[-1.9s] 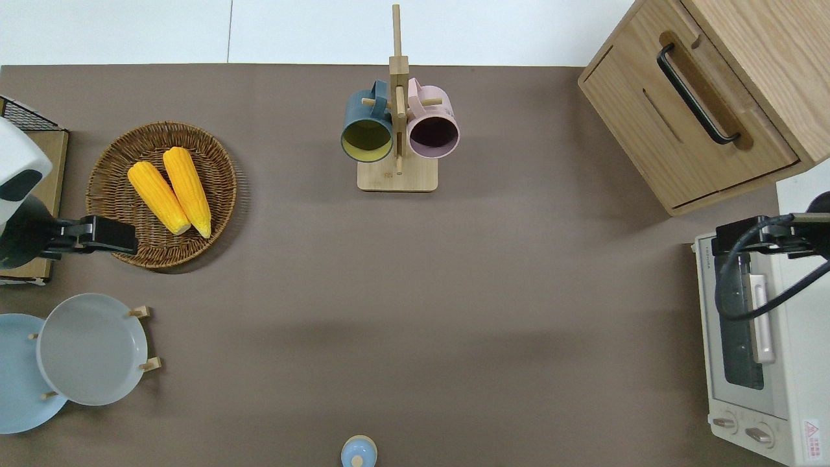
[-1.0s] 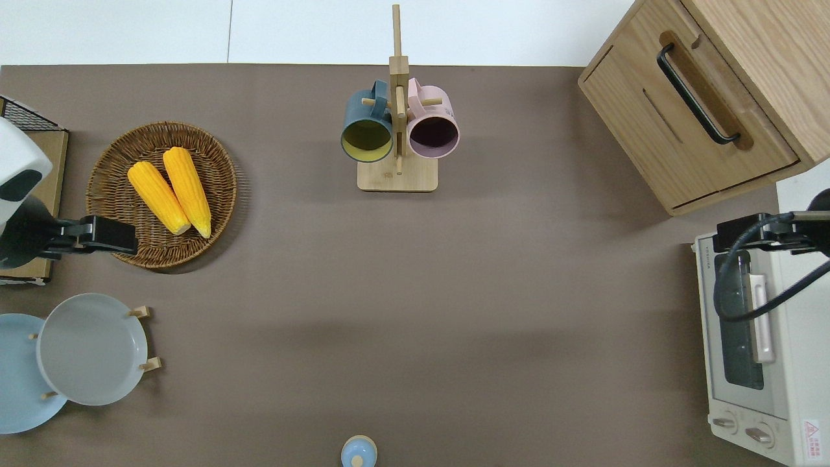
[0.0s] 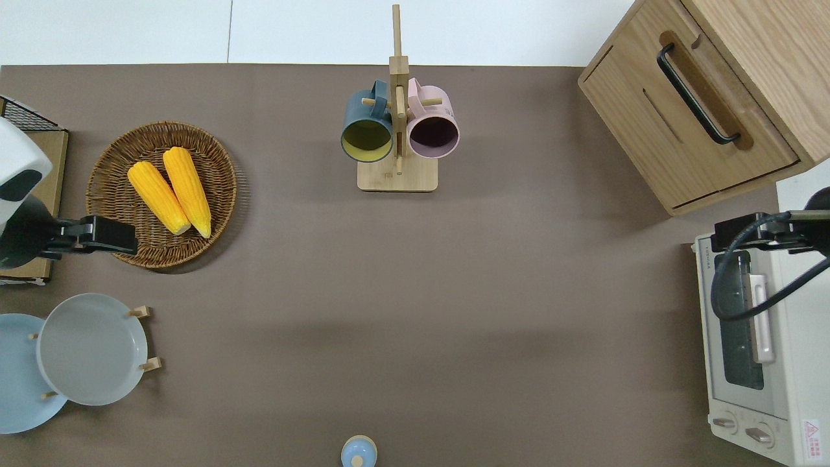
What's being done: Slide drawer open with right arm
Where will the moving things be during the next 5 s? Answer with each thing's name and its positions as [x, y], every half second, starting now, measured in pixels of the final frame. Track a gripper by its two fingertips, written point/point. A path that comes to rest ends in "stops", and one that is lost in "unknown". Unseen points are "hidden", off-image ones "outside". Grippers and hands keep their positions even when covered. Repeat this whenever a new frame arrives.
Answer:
robot's right gripper: [786, 235]/[713, 236] [799, 210]/[717, 224] [798, 168]/[718, 195] [767, 145]/[697, 172] [748, 103]/[688, 136] [721, 82]/[674, 116] [714, 77]/[673, 110] [718, 72]/[681, 102] [714, 70]/[681, 101] [703, 85]/[691, 96] [696, 91]/[689, 97]

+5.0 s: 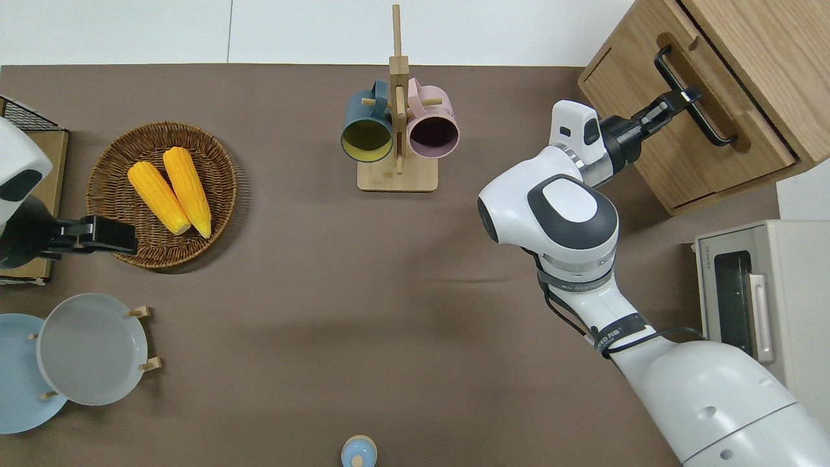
wooden drawer with black handle: [778, 52] [763, 59] [738, 74] [697, 98] [671, 113] [662, 119] [648, 126] [643, 129] stops
small green carton: hidden [740, 96] [716, 110] [676, 133] [650, 147] [642, 153] [628, 161] [624, 163] stops
robot's right gripper: [696, 91]/[689, 97] [669, 108]/[662, 114] [636, 127]/[630, 132] [608, 144]/[603, 149] [581, 159]/[577, 164] [564, 169]/[560, 173] [555, 172]/[551, 176] [553, 173]/[549, 178] [558, 165]/[544, 181] [554, 167]/[532, 185] [547, 183]/[513, 198]

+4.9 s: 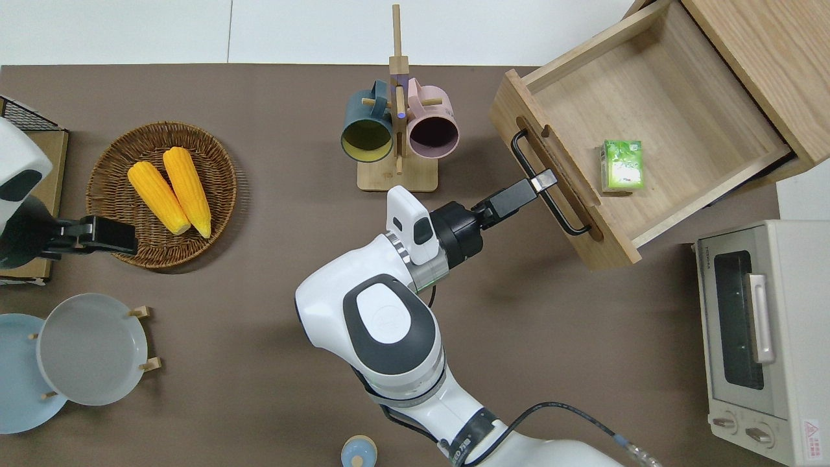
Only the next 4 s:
robot's right gripper: [549, 180]/[517, 196] [544, 198]/[497, 212] [581, 208]/[515, 217] [653, 218]/[573, 214] [741, 217]/[659, 209] [794, 209]/[719, 205] [758, 191]/[691, 187] [775, 210]/[710, 202] [778, 209]/[713, 200]

